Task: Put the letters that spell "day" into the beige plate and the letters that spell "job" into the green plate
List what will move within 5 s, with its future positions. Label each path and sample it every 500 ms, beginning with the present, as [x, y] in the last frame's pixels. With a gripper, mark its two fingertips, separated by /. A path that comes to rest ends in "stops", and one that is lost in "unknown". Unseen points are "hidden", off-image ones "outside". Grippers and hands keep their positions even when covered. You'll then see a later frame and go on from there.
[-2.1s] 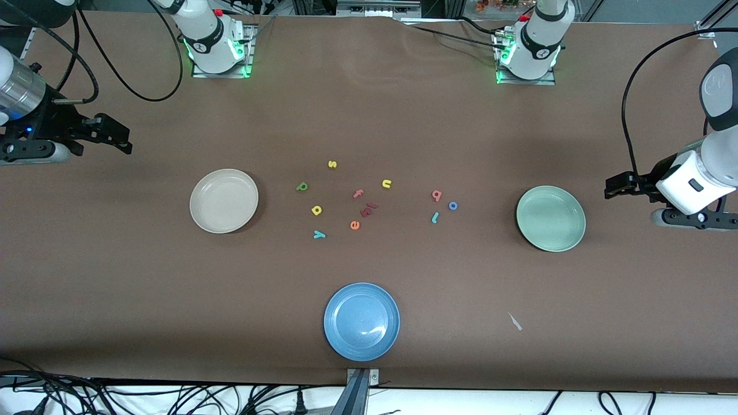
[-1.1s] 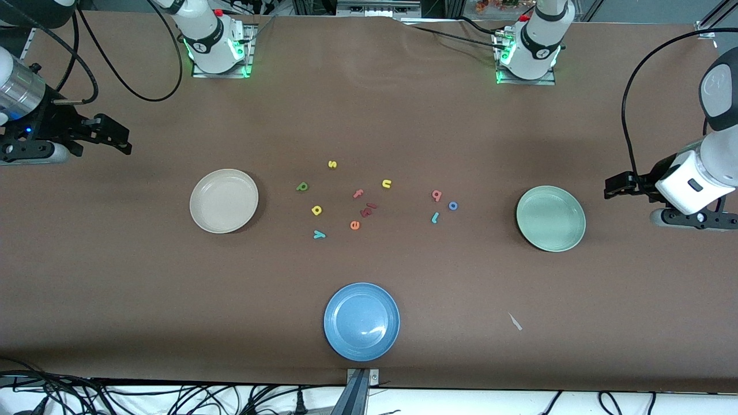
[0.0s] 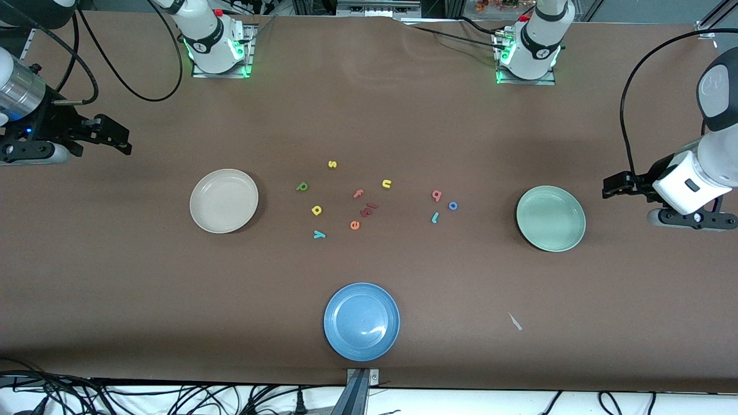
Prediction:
robot's left gripper: [606, 192]/[648, 194] [605, 191]/[647, 194] [604, 191]/[646, 194] [604, 191]/[646, 194] [605, 189]/[647, 191] [603, 188]/[644, 191] [603, 188]/[645, 190] [602, 187]/[644, 190] [601, 187]/[643, 189] [590, 187]/[631, 188] [590, 187]/[631, 188]

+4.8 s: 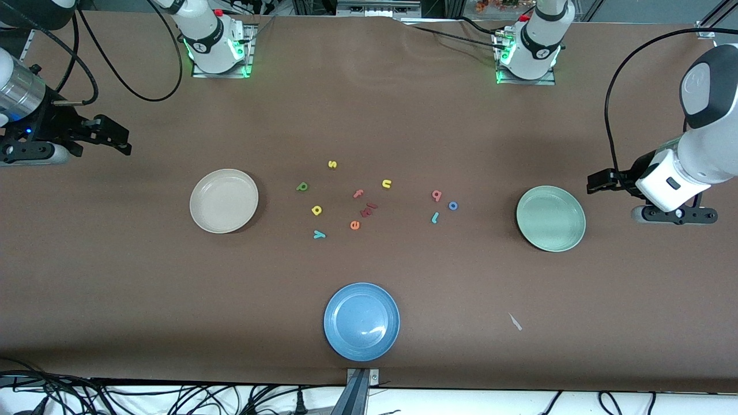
yellow letter d: [317, 210] [317, 210] [317, 210] [317, 210] [317, 210] [317, 210] [317, 210] [317, 210] [313, 211] [302, 213] [264, 209]
robot's left gripper: [590, 187]/[631, 188] [588, 186]/[628, 186] [588, 186]/[628, 186] [589, 186]/[629, 186] [566, 193]/[604, 190] [502, 218]/[532, 204] [465, 222]/[487, 203] [450, 214]/[469, 197] [448, 208]/[463, 196] [450, 206]/[460, 199] [450, 207]/[458, 201]
robot's right gripper: [84, 153]/[128, 151] [84, 153]/[128, 151] [86, 153]/[130, 151] [147, 166]/[188, 159] [245, 188]/[280, 179] [275, 204]/[306, 195] [294, 211]/[316, 205] [301, 212]/[321, 206] [308, 211]/[318, 208] [306, 212]/[314, 210] [258, 205]/[267, 202]

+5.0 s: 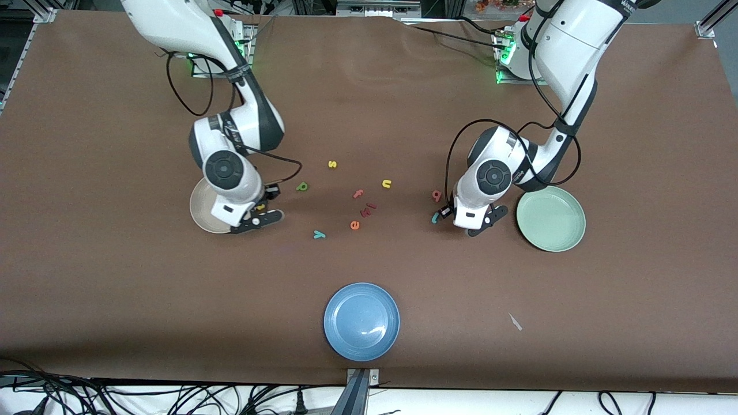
yellow letter d: [261, 209] hidden hidden hidden [235, 191] [235, 191] [235, 191] hidden [235, 191] [235, 191] hidden
robot's left gripper: [450, 207]/[457, 201] [452, 209]/[459, 205] [510, 205]/[518, 201] [570, 214]/[579, 212] [565, 222]/[582, 218] [510, 215]/[542, 208] [440, 196]/[471, 194] [434, 196]/[460, 197] [428, 192]/[450, 194] [433, 194]/[448, 195] [441, 197]/[449, 197]
robot's right gripper: [255, 204]/[264, 201] [228, 194]/[237, 192] [221, 194]/[248, 187] [264, 186]/[294, 188] [291, 183]/[312, 192] [293, 185]/[308, 192] [297, 187]/[304, 191] [270, 189]/[278, 191] [226, 197]/[234, 198] [202, 199]/[222, 199] [223, 205]/[254, 201]

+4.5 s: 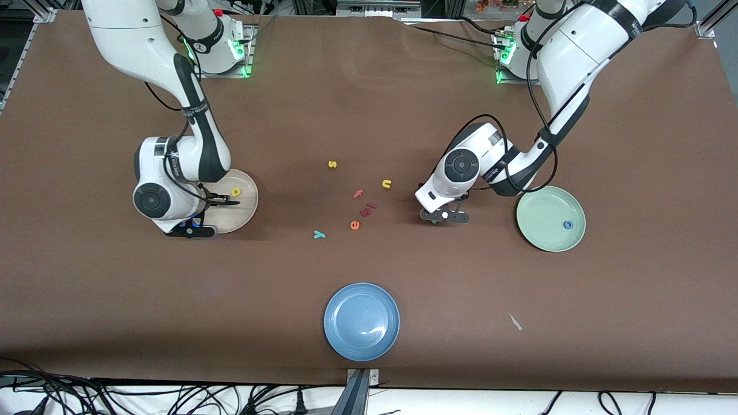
robot's left gripper: [433, 194]/[448, 195] [442, 197]/[450, 198] [505, 196]/[515, 196] [564, 207]/[573, 207] [556, 214]/[577, 215] [495, 215]/[527, 208] [436, 221]/[462, 210] [426, 221]/[449, 212] [426, 218]/[446, 212] [432, 218]/[438, 217] [456, 212]/[460, 211]
robot's right gripper: [202, 199]/[223, 199] [224, 205]/[256, 202] [263, 220]/[294, 214] [293, 223]/[322, 230] [304, 227]/[325, 232] [306, 231]/[327, 234] [310, 233]/[324, 236] [310, 236]/[321, 238] [262, 226]/[274, 227] [218, 208]/[230, 208] [210, 206]/[237, 205]

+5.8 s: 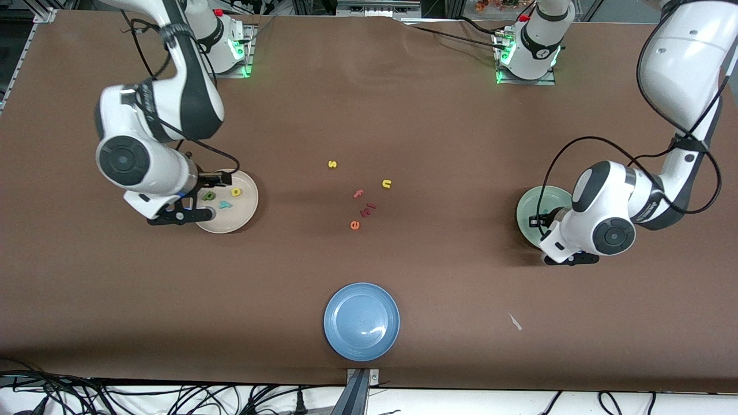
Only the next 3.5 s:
robot's left gripper: [544, 213]/[548, 213] [537, 221]/[549, 220] [564, 232]/[602, 230] [614, 223]/[661, 222] [618, 222]/[666, 219] [619, 206]/[668, 206] [644, 191]/[697, 191] [661, 190]/[714, 189]
robot's right gripper: [185, 185]/[222, 183] [163, 163]/[203, 157] [131, 177]/[173, 172] [96, 157]/[140, 154] [89, 140]/[134, 137] [84, 142]/[129, 140] stops

